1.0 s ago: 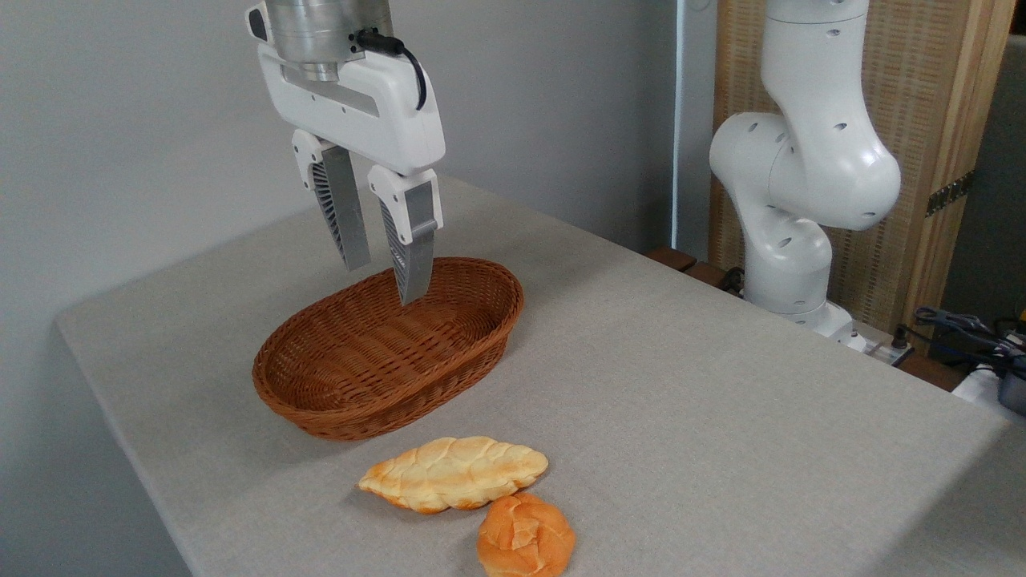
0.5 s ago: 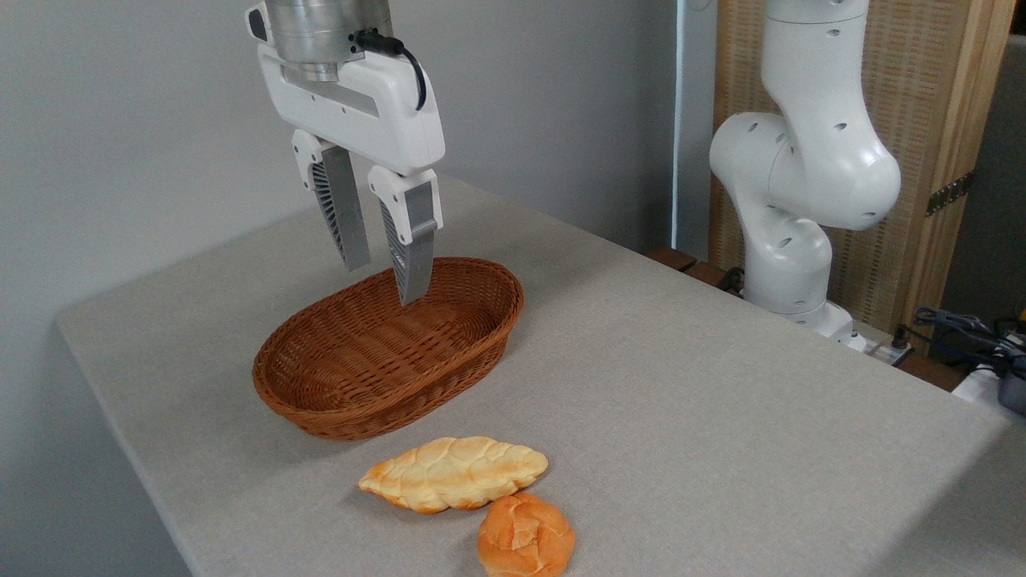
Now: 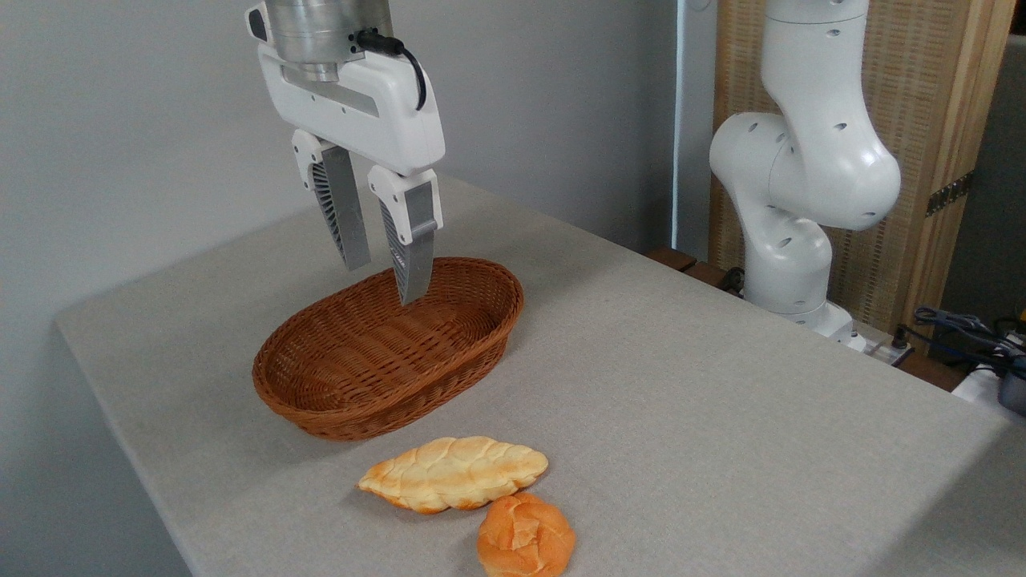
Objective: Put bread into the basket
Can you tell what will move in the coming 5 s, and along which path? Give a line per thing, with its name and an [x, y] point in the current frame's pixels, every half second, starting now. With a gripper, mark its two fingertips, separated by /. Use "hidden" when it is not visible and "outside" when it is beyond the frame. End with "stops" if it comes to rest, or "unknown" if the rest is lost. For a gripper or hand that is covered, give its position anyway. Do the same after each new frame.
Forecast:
long braided bread: [454, 474] [454, 474] [454, 474] [454, 474] [454, 474] [454, 474] [454, 473] [454, 473] [455, 468] [436, 440] [393, 361]
white gripper with gray fingers: [409, 301]/[356, 268] [411, 313]/[360, 278] [421, 380]/[382, 333] [433, 428]/[416, 374] [439, 474]/[428, 417] [447, 508]/[436, 451] [449, 508]/[439, 457] [450, 506]/[441, 462] [449, 492]/[440, 459] [432, 458]/[423, 428] [398, 374]/[382, 351]

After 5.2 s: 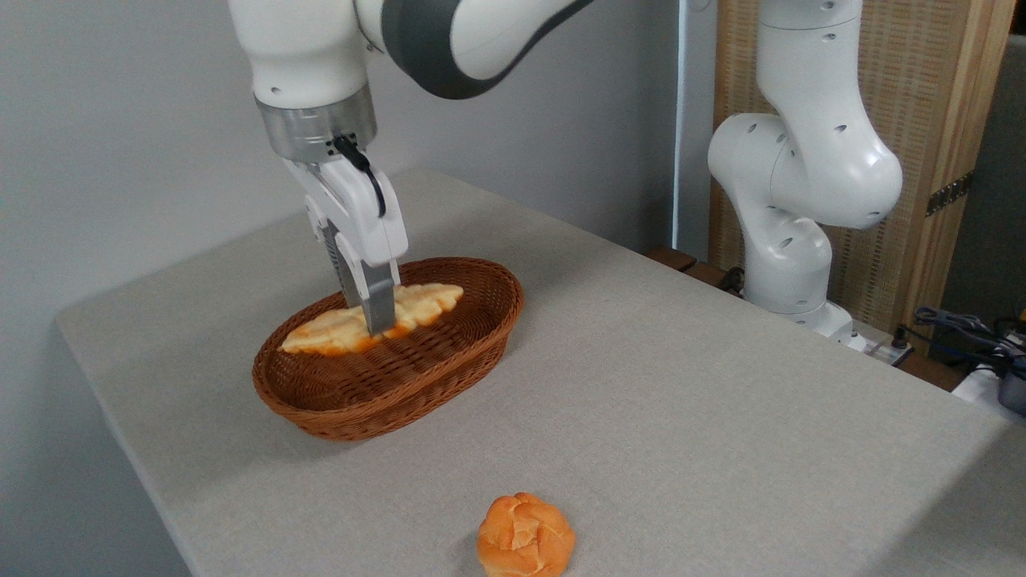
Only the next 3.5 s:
white gripper with gray fingers: [382, 330]/[361, 311] [375, 317]/[349, 291] [375, 327]/[341, 288] [375, 313]/[325, 271] [402, 330]/[348, 292] [408, 314]/[352, 275] [417, 307]/[361, 270] [428, 309]/[372, 274]

